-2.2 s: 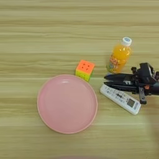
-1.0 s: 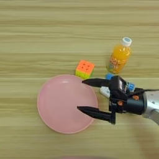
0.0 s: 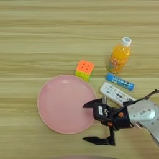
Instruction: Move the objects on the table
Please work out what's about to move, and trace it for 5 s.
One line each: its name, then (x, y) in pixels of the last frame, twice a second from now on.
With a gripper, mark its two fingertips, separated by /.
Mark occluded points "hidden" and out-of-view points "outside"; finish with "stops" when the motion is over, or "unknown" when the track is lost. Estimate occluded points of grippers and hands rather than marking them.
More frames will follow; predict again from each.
pink plate: (68, 104) (68, 105) (68, 114) (69, 123) (71, 131) (72, 135) stops
black robot gripper: (82, 107)/(82, 138) (73, 115)/(79, 149) (80, 132)/(98, 155) (81, 129)/(101, 148) (74, 96)/(81, 121) (79, 71)/(76, 97) (104, 57)/(94, 75) (128, 43)/(111, 54) (132, 41)/(114, 49) (124, 46)/(108, 55) (121, 45)/(109, 52)

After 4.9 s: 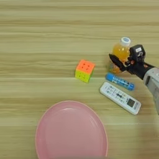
orange juice bottle: (119, 56) (119, 47) (104, 37) (76, 67) (70, 113) (68, 125) (69, 126) (70, 127) stops
black robot gripper: (121, 47)/(109, 54) (121, 39)/(108, 45) (104, 26)/(90, 38) (73, 54)/(63, 76) (60, 98)/(60, 126) (59, 110)/(60, 138) (59, 109)/(61, 139) (61, 95)/(63, 135) (72, 66)/(70, 109) (87, 40)/(75, 66) (95, 39)/(79, 54)

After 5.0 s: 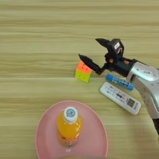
orange juice bottle: (70, 127) (70, 127) (70, 127) (70, 127) (70, 127) (70, 127) (70, 127) (70, 127) (68, 131) (66, 136) (66, 135)
puzzle cube with orange top: (85, 71) (85, 71) (85, 71) (85, 71) (84, 70) (82, 72) (80, 79) (78, 85) (81, 106) (82, 119) (80, 118)
black robot gripper: (95, 39)/(79, 54) (92, 53)/(78, 68) (94, 63)/(80, 77) (92, 63)/(79, 77) (91, 63)/(79, 74) (89, 65)/(79, 78) (86, 70)/(78, 86) (83, 75)/(77, 94) (84, 94)/(82, 117) (84, 105)/(85, 131) (84, 101)/(86, 130)

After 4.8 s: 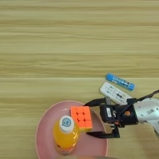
puzzle cube with orange top: (81, 119) (78, 117) (77, 117) stops
blue glue stick: (120, 82) (120, 82) (120, 82) (120, 82) (120, 82) (120, 82) (120, 81) (121, 81) (121, 80) (118, 64) (100, 85)
black robot gripper: (83, 106)/(86, 133) (84, 93)/(85, 125) (92, 71)/(88, 100) (105, 60)/(96, 84) (117, 61)/(108, 83) (127, 62)/(117, 82) (125, 69)/(118, 83) (124, 75)/(118, 84) (124, 78)/(119, 84) (122, 63)/(116, 69) (102, 82)/(99, 91)

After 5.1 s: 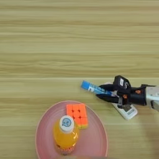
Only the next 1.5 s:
blue glue stick: (96, 90) (92, 99) (91, 98) (92, 95)
black robot gripper: (98, 86)/(96, 95) (93, 96)/(91, 105) (97, 81)/(93, 95) (113, 67)/(105, 84)

